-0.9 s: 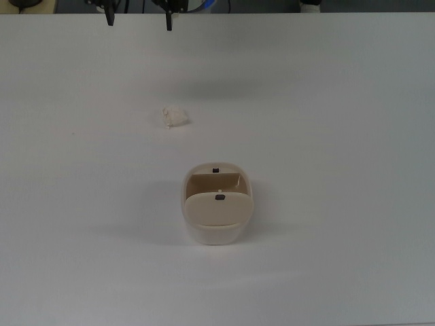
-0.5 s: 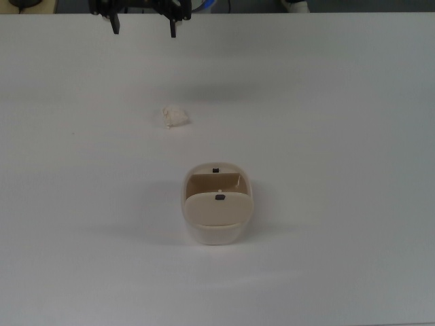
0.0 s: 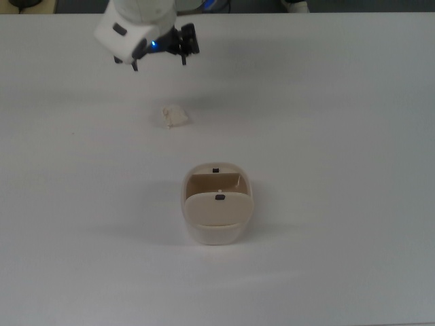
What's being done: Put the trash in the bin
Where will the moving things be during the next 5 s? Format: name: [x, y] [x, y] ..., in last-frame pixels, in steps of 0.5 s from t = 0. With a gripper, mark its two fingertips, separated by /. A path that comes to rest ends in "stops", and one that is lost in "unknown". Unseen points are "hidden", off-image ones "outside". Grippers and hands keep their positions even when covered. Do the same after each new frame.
crumpled white paper: [175, 117] [175, 117] [175, 117] [175, 121] [177, 120] [217, 154] hidden [207, 195] stops
gripper: [138, 67]/[182, 61] [156, 105]/[194, 99] [153, 114]/[188, 107] [163, 119]/[183, 114] [163, 119]/[187, 115] [201, 155]/[226, 150] [203, 183]/[240, 179] [184, 145]/[231, 143] [162, 66]/[211, 68] [136, 34]/[186, 39] [136, 33]/[186, 38]

